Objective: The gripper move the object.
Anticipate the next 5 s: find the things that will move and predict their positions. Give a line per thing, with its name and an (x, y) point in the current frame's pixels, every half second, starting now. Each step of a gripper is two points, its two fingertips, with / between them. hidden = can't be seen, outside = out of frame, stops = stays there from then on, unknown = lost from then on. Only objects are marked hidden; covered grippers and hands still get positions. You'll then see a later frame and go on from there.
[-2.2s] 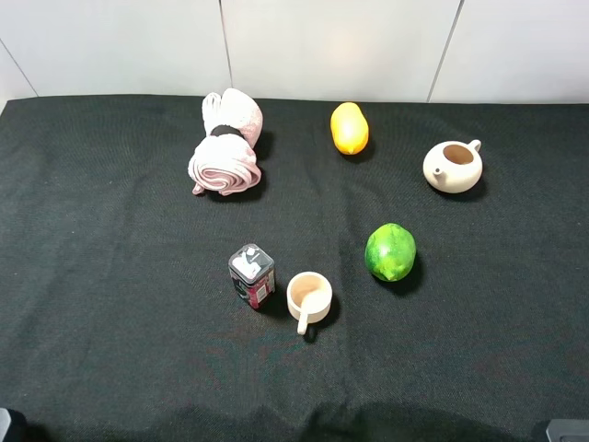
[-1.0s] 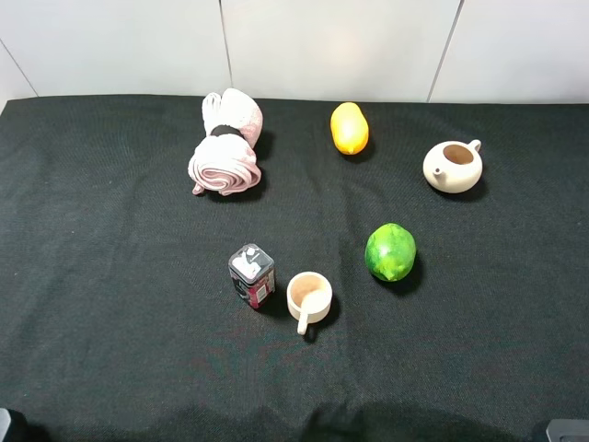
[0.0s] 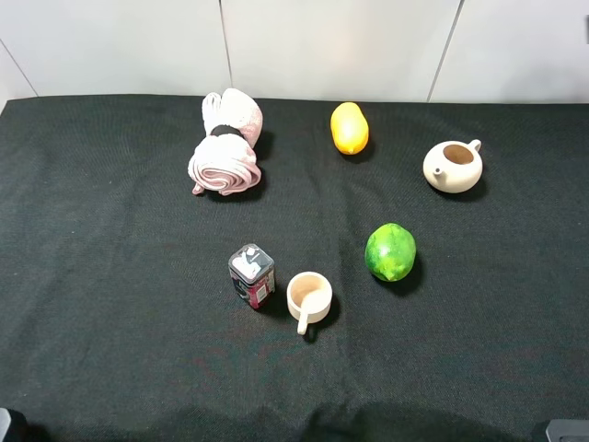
black robot gripper: outside outside (439, 18)/(517, 1) (395, 44)/(463, 30) (360, 79)/(419, 71) (341, 99)/(395, 91) (333, 116)/(383, 108) (332, 124)/(381, 116) (331, 131)/(380, 122) (330, 134)/(379, 125) (329, 138)/(377, 130)

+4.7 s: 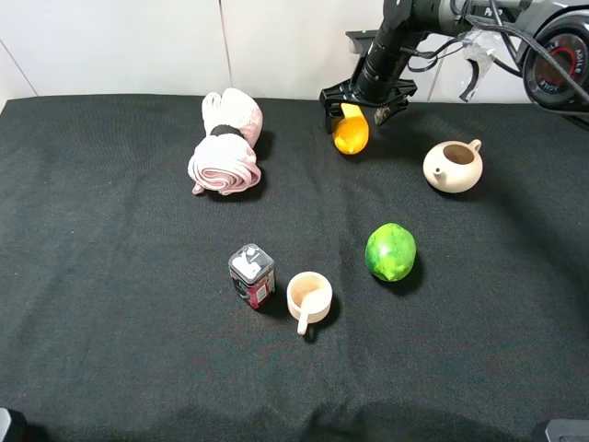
yellow mango: (350, 128) (350, 128) (353, 128) (353, 128) (359, 112) (370, 87) (386, 61) (413, 52) (448, 71) (481, 120) (497, 187)
black robot gripper: (329, 134)/(378, 125) (329, 141)/(376, 133) (338, 149)/(370, 137) (338, 149)/(370, 137) (342, 131)/(376, 120) (351, 108)/(389, 96) (365, 83)/(407, 72) (388, 78)/(438, 65) (418, 99)/(477, 84) (448, 147)/(511, 132) (463, 212)/(526, 199)

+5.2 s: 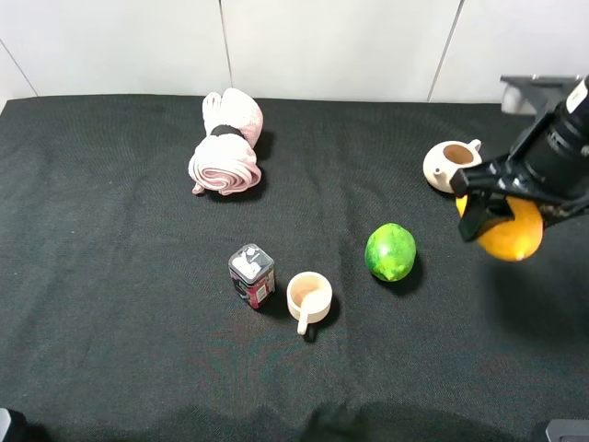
yellow mango: (500, 216) (490, 248) (480, 260) (467, 265) (464, 264) (462, 267) (459, 274) stops
black robot gripper: (467, 240)/(528, 228) (458, 271)/(515, 260) (449, 281)/(505, 270) (439, 285)/(492, 273) (437, 284)/(489, 272) (433, 284)/(494, 272) (428, 285)/(502, 274) (429, 277)/(504, 269) (445, 261)/(525, 257) (496, 219)/(561, 218) (552, 177)/(587, 180)

